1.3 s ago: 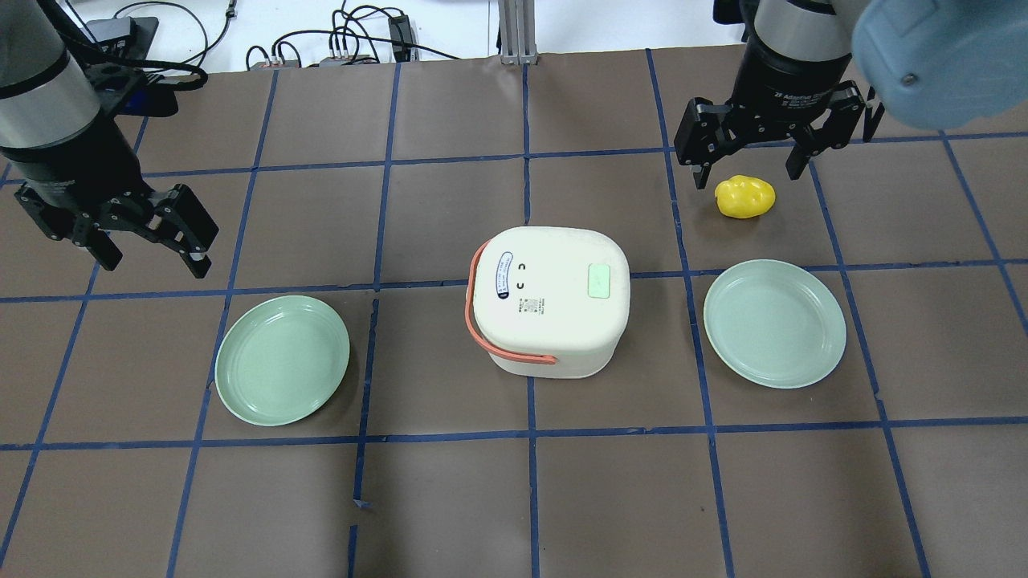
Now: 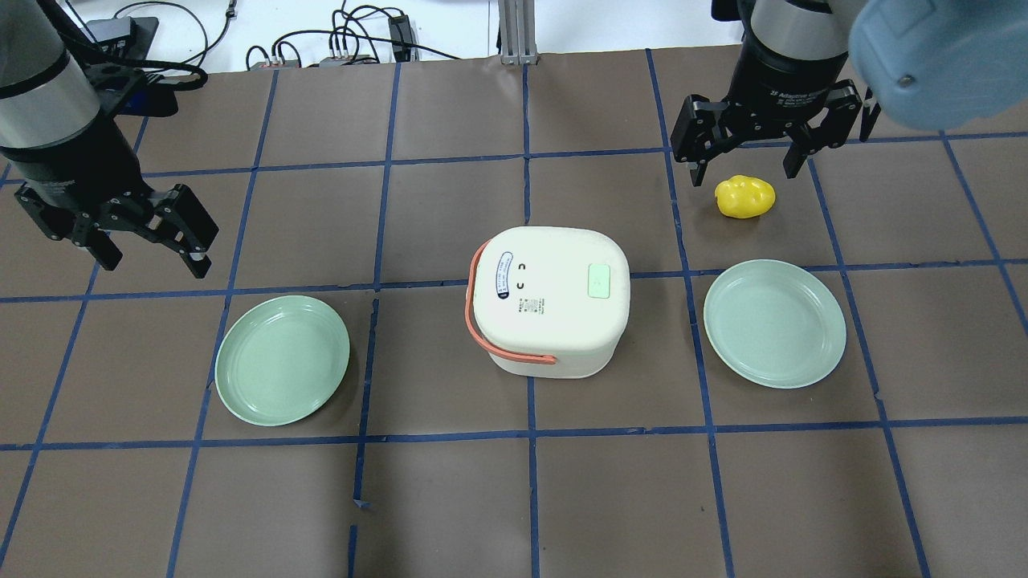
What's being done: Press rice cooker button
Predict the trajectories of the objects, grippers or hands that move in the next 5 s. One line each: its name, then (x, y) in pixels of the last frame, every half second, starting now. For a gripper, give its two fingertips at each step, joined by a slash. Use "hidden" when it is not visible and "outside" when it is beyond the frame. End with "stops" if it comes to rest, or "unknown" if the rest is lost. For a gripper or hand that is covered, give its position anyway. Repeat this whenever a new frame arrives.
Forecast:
right gripper: (697, 185)/(790, 177) (661, 193)/(752, 190) (626, 202)/(715, 203) (590, 211)/(677, 215) (597, 215)/(651, 218) (600, 230)/(625, 232) (601, 247)/(609, 247) (601, 258)/(609, 258) (600, 269)/(608, 269) (599, 284)/(607, 284) (598, 287)/(606, 287)

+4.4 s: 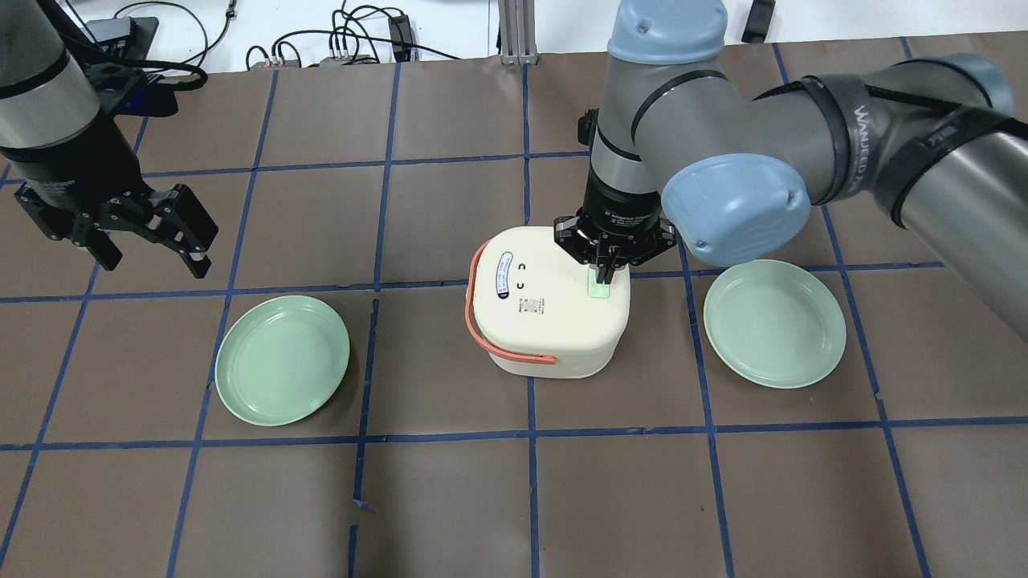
white rice cooker lid: (551, 289) (551, 289) (551, 289) (551, 289) (551, 288) (547, 278) (520, 260) (475, 246) stops
right gripper: (599, 283)/(607, 283) (598, 286)/(606, 286) (597, 289)/(605, 289) (596, 293)/(604, 293) (594, 290)/(604, 291) (598, 253)/(627, 255) (609, 198)/(673, 198) (631, 167)/(721, 160) (660, 159)/(748, 152) (672, 155)/(759, 149) (674, 154)/(761, 148)

